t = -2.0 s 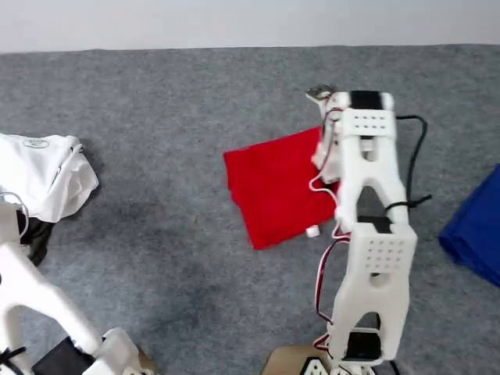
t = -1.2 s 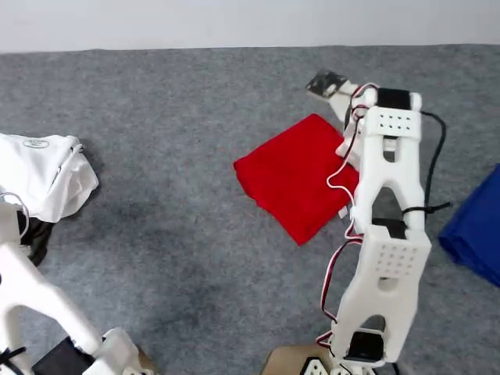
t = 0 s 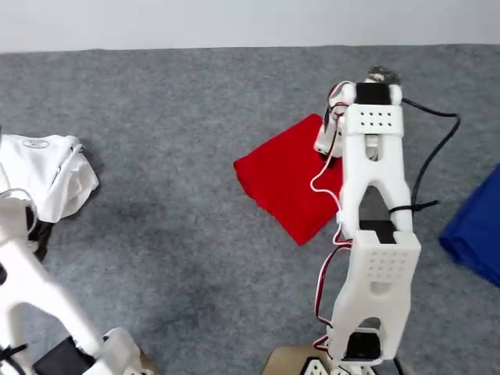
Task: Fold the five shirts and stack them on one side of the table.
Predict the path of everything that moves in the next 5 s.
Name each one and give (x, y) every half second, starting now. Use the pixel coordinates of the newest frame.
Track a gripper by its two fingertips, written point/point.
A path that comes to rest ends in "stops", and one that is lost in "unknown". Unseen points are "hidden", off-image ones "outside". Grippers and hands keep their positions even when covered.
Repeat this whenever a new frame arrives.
folded red shirt: (302, 178) (302, 178) (304, 176) (340, 173) (376, 170) (453, 187) (480, 195) (483, 205) (487, 214) (491, 219) (494, 223)
left gripper: (36, 217)/(22, 220) (42, 203)/(27, 206) stops
right gripper: (329, 163)/(349, 175) (316, 177)/(337, 186) (316, 175)/(322, 178) (354, 160)/(359, 162) (391, 145)/(396, 146) (471, 160)/(476, 162) outside outside outside outside outside

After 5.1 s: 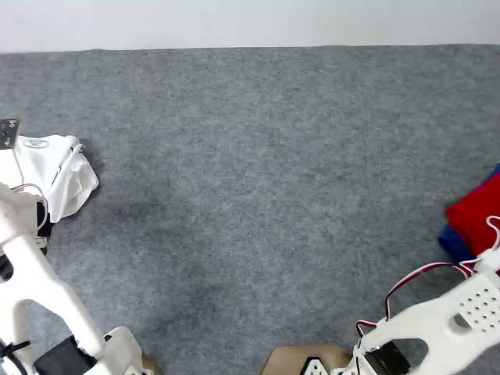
white shirt with cartoon print: (44, 175) (44, 175) (44, 175) (44, 175) (44, 175) (44, 175) (46, 172) (50, 169) (53, 166) (179, 129) (227, 156)
left gripper: (42, 203)/(27, 206) (42, 203)/(27, 206) (42, 203)/(27, 206) (42, 203)/(27, 206) (43, 203)/(26, 206) (44, 202)/(24, 205) (47, 186)/(30, 188) (49, 166)/(39, 167) (52, 146)/(47, 146) (166, 92)/(161, 90) (199, 125)/(194, 122)
right gripper: outside outside outside (480, 209)/(496, 213) (471, 210)/(486, 213) (461, 186)/(477, 191) (445, 200)/(460, 205) (427, 223)/(442, 229) (409, 247)/(423, 252) (409, 247)/(423, 252) (403, 245)/(418, 250)

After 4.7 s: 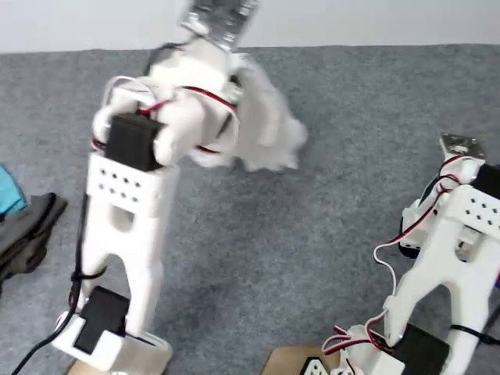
white shirt with cartoon print: (238, 122) (220, 179) (208, 196) (204, 198) (203, 198) (200, 193) (190, 192) (209, 182) (237, 171) (264, 160) (279, 159)
left gripper: (221, 89)/(216, 87) (184, 148)/(179, 146) (129, 183)/(111, 175) (82, 208)/(60, 201) (73, 216)/(51, 209) (73, 216)/(51, 209) (60, 205)/(38, 202) (74, 199)/(52, 196) (96, 195)/(74, 190) (117, 191)/(96, 185) (187, 200)/(167, 189)
right gripper: (409, 247)/(423, 252) (398, 244)/(414, 248) (336, 225)/(354, 222) (291, 214)/(310, 205) (267, 205)/(280, 197) (255, 167)/(261, 163) (183, 143)/(187, 138) (218, 124)/(221, 120) (283, 106)/(287, 103) (348, 88)/(352, 86) (382, 95)/(387, 93)

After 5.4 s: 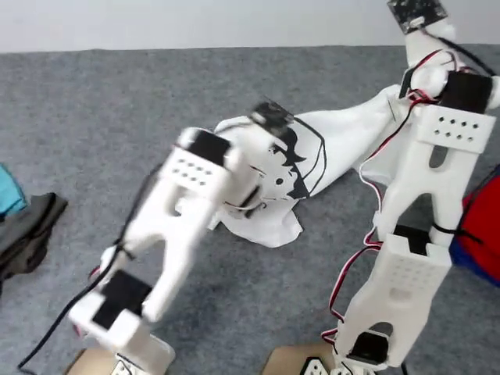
white shirt with cartoon print: (287, 161) (287, 161) (287, 160) (285, 155) (267, 152) (233, 169) (235, 177) (237, 187) (233, 188) stops
left gripper: (252, 211)/(234, 195) (274, 227)/(262, 216) (289, 234)/(281, 228) (254, 194)/(250, 192) (154, 130)/(149, 129) (112, 156)/(107, 155) (120, 182)/(112, 180) (124, 223)/(104, 216) (94, 242)/(74, 241) (81, 250)/(61, 250) (79, 249)/(59, 250)
right gripper: (403, 105)/(408, 103) (404, 105)/(409, 103) (405, 105)/(410, 103) (405, 105)/(410, 103) (391, 109)/(396, 107) (334, 127)/(339, 125) (331, 145)/(338, 142) (337, 170)/(353, 161) (332, 203)/(350, 193) (326, 218)/(343, 209) (320, 221)/(333, 215)

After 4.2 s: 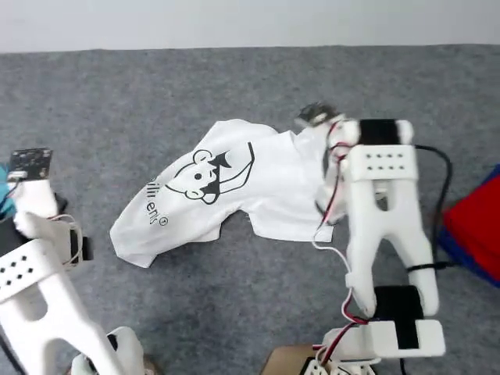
white shirt with cartoon print: (232, 189) (231, 189) (230, 189) (229, 189) (225, 184) (241, 176) (246, 175) (243, 172) (240, 170) (234, 163) (223, 148)
left gripper: (82, 250)/(62, 251) (80, 249)/(60, 250) (78, 249)/(58, 250) (77, 248)/(56, 249) (87, 246)/(67, 246) (146, 247)/(125, 241) (198, 261)/(181, 249) (175, 236)/(163, 228) (152, 211)/(145, 207) (118, 174)/(113, 173) (68, 119)/(63, 119)
right gripper: (330, 216)/(348, 206) (324, 219)/(339, 211) (318, 223)/(329, 217) (312, 227)/(320, 222) (322, 166)/(327, 164) (362, 105)/(367, 103) (367, 105)/(372, 103) (367, 105)/(372, 103) (367, 105)/(372, 103) (379, 92)/(384, 89) (409, 57)/(415, 55)

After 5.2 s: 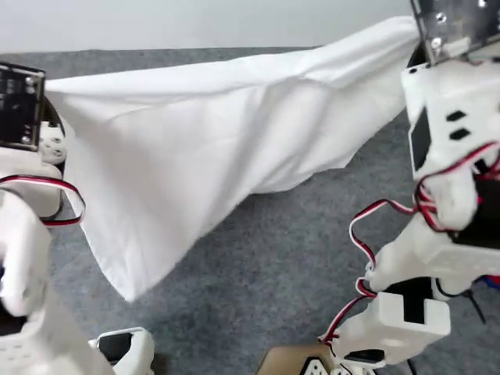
white shirt with cartoon print: (219, 142) (230, 161) (242, 180) (247, 203) (244, 221) stops
left gripper: (48, 97)/(42, 97) (57, 115)/(51, 115) (66, 134)/(60, 133) (94, 176)/(89, 174) (125, 217)/(116, 212) (122, 205)/(103, 196) (146, 207)/(127, 196) (182, 242)/(167, 228) (167, 225)/(152, 212) (159, 202)/(143, 190) (168, 203)/(153, 190)
right gripper: (421, 44)/(427, 41) (414, 47)/(420, 44) (407, 50)/(413, 47) (374, 80)/(379, 77) (328, 117)/(333, 114) (322, 110)/(327, 107) (321, 113)/(326, 110) stops

